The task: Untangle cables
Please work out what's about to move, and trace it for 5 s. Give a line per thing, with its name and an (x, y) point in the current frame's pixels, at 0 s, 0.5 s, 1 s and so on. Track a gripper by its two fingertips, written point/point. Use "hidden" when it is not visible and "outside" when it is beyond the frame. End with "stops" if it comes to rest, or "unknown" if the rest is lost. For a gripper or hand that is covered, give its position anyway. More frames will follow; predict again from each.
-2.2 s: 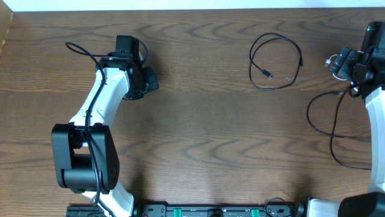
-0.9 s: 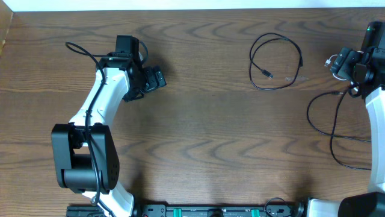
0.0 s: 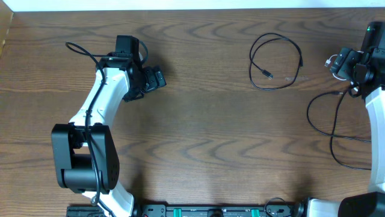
robot's left gripper: (139, 91)/(164, 82) (133, 83)/(160, 73) (134, 77)/(161, 71) (140, 106)/(164, 101) (137, 127)/(162, 125) (133, 141)/(159, 139) (121, 123)/(151, 126) stops
robot's right gripper: (345, 62)/(380, 78) (345, 62)/(380, 78) (344, 62)/(380, 78) (344, 62)/(380, 78) (344, 62)/(380, 78) (344, 63)/(380, 78) (344, 63)/(380, 78) (344, 63)/(380, 78) (344, 63)/(380, 78) (344, 62)/(380, 78) (345, 54)/outside

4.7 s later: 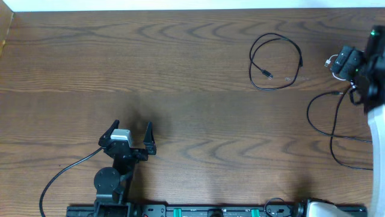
robot's right gripper: (346, 57)/(384, 74) (341, 58)/outside (357, 114)/outside (346, 162)/outside (320, 144)/(357, 145) (303, 114)/(344, 111) (283, 121)/(316, 120) (287, 121)/(322, 120) stops

